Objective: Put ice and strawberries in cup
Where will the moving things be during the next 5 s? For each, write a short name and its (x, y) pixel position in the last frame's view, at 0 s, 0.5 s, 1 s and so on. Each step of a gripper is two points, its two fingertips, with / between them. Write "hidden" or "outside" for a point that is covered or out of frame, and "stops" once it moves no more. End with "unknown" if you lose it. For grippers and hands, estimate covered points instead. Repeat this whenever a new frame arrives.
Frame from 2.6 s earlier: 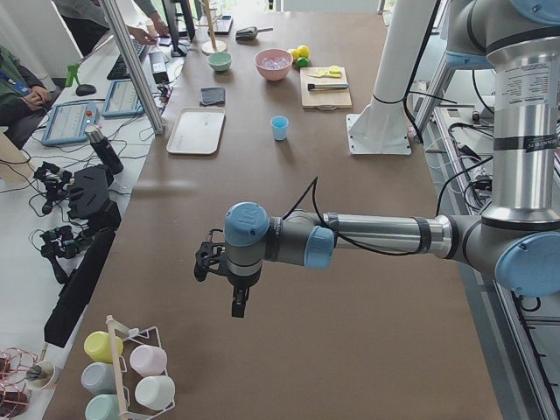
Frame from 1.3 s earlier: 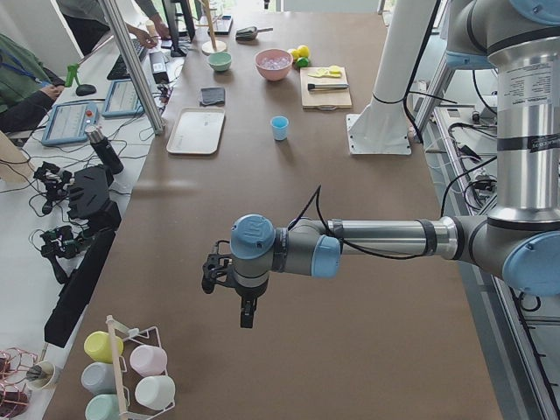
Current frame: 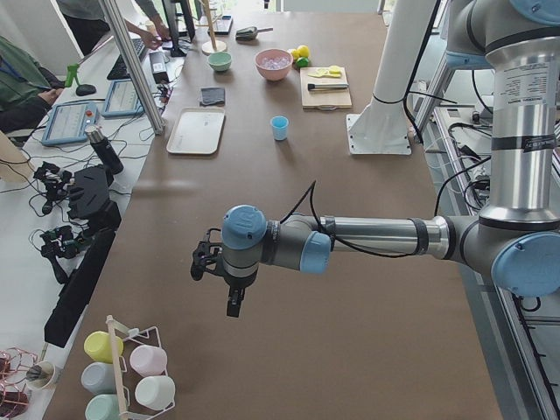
robot's left gripper: (237, 312)/(243, 280) (234, 311)/(241, 279) (233, 310)/(241, 278) (232, 308)/(240, 277) (232, 308)/(240, 276) (231, 308)/(240, 276) (231, 307)/(239, 276) (230, 305)/(239, 274) (228, 294)/(237, 264) (221, 271)/(228, 243) (223, 257)/(228, 229)
robot's right gripper: (263, 6)/outside (263, 6)/outside (263, 6)/outside (263, 6)/outside (263, 6)/outside (263, 7)/(263, 0) (262, 7)/(262, 0) (262, 8)/(261, 1) (261, 15)/(261, 8) (261, 27)/(262, 21) (266, 38)/(267, 32)

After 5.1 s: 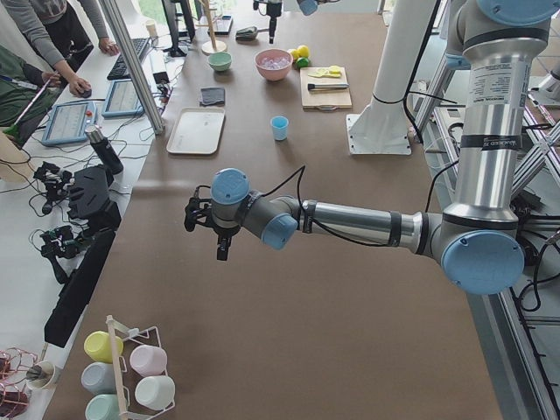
clear ice cube: (283, 62) (283, 62) (283, 62) (283, 62) (283, 62) (283, 62) (282, 62) (282, 60) (274, 58) (268, 61) (271, 85)
robot's right gripper: (268, 42)/(269, 36) (274, 56)/(275, 48) (277, 59)/(278, 51) (280, 60)/(280, 52) (280, 61)/(281, 55) (280, 62)/(281, 56) (280, 61)/(280, 58) (279, 60)/(280, 58) (276, 52)/(276, 50) (264, 57)/(264, 55) (266, 82)/(266, 80)

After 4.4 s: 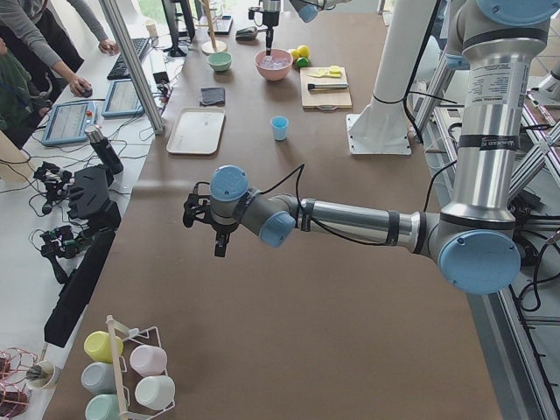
clear ice cube: (268, 56) (271, 81) (274, 101) (275, 110) (277, 119) hidden hidden hidden hidden hidden hidden
robot's right gripper: (266, 54)/(266, 53) (264, 77)/(265, 75) (272, 103)/(272, 102) (273, 117)/(274, 115) (274, 118)/(275, 113) (265, 97)/(268, 89) (257, 71)/(259, 62) (260, 54)/(259, 45) (263, 59)/(262, 49) (264, 66)/(263, 57) (271, 65)/(269, 56)

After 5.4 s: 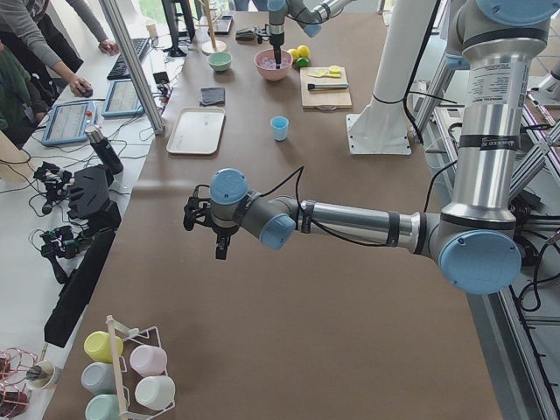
clear ice cube: (277, 67) (277, 66) (276, 65) (275, 64) (273, 65) (271, 67) (274, 81) (280, 103) (281, 110) (280, 117) (280, 121)
robot's right gripper: (275, 68)/(273, 58) (274, 68)/(273, 59) (274, 68)/(273, 63) (272, 63)/(271, 58) (269, 56)/(268, 51) (265, 60)/(265, 56) (271, 80)/(271, 76) (277, 103)/(277, 99) (278, 117)/(277, 112) stops

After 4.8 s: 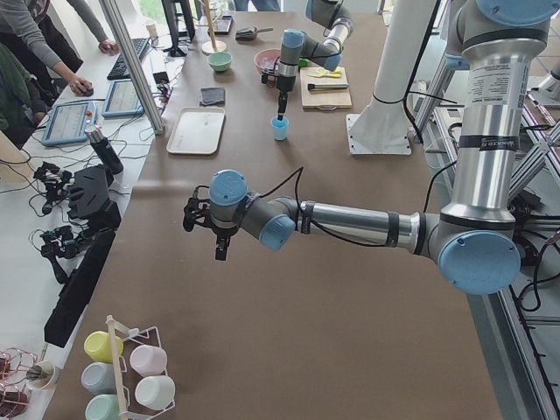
red strawberry: hidden hidden (260, 222) (260, 222) (260, 222) (260, 222) (260, 222) (260, 203) (259, 183) (265, 161) (276, 134)
robot's left gripper: (222, 255)/(227, 228) (222, 252)/(227, 225) (231, 241)/(234, 215) (242, 233)/(244, 210) (253, 225)/(255, 204) (257, 225)/(258, 205) (257, 229)/(258, 211) (257, 227)/(258, 219) (257, 208)/(258, 201) (259, 153)/(258, 146) (278, 124)/(277, 118)
robot's right gripper: (277, 120)/(277, 114) (275, 112)/(276, 103) (265, 86)/(267, 79) (258, 67)/(259, 61) (256, 64)/(258, 58) (256, 64)/(258, 57) (256, 64)/(257, 57) (255, 63)/(257, 57) (253, 59)/(255, 53) (252, 48)/(254, 43) (250, 44)/(252, 38)

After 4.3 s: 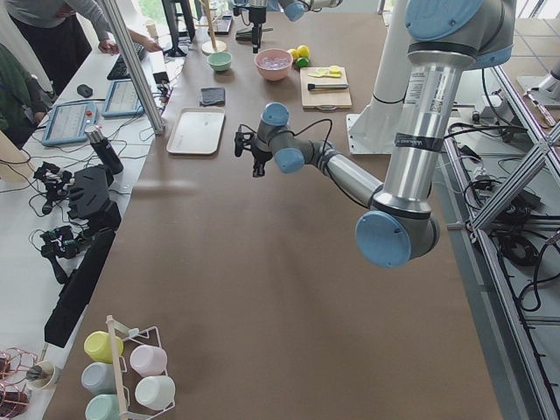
red strawberry: (259, 173) (271, 146) (283, 120) hidden hidden hidden hidden hidden hidden hidden hidden
robot's left gripper: (255, 180)/(256, 172) (269, 133)/(268, 126) (282, 122)/(280, 116) (280, 121)/(279, 115) (278, 123)/(276, 113) (273, 122)/(271, 106) (243, 141)/(247, 125) (220, 177)/(225, 162) (222, 238)/(230, 218) (237, 286)/(246, 259) (244, 291)/(252, 263)
robot's right gripper: (252, 53)/(255, 48) (251, 45)/(253, 40) (250, 43)/(252, 38) (250, 43)/(252, 38) (250, 43)/(252, 38) (250, 42)/(252, 37) (254, 35)/(255, 30) (260, 28)/(260, 21) (263, 19)/(262, 13) (264, 11)/(265, 4) (265, 8)/(266, 1)

